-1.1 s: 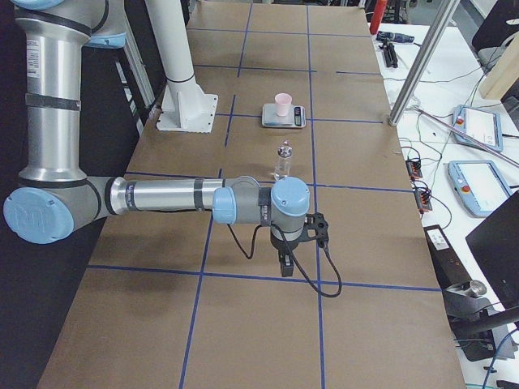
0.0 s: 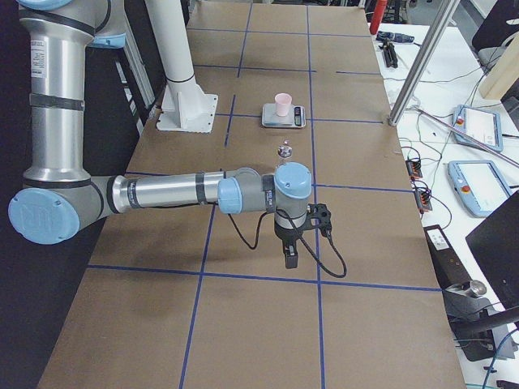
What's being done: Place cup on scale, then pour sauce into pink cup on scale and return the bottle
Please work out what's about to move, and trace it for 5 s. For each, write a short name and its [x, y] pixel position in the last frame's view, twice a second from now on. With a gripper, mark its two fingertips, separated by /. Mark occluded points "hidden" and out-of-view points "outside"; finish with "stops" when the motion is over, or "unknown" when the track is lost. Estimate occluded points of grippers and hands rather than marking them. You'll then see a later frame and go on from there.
robot's right gripper: [285, 238]/[289, 265] [281, 237]/[285, 263] [277, 234]/[280, 261] [272, 239]/[274, 266] [272, 239]/[274, 266] [271, 240]/[274, 267] [271, 240]/[274, 267] [271, 239]/[273, 266] [271, 237]/[274, 264] [269, 235]/[271, 262] [267, 241]/[269, 268]

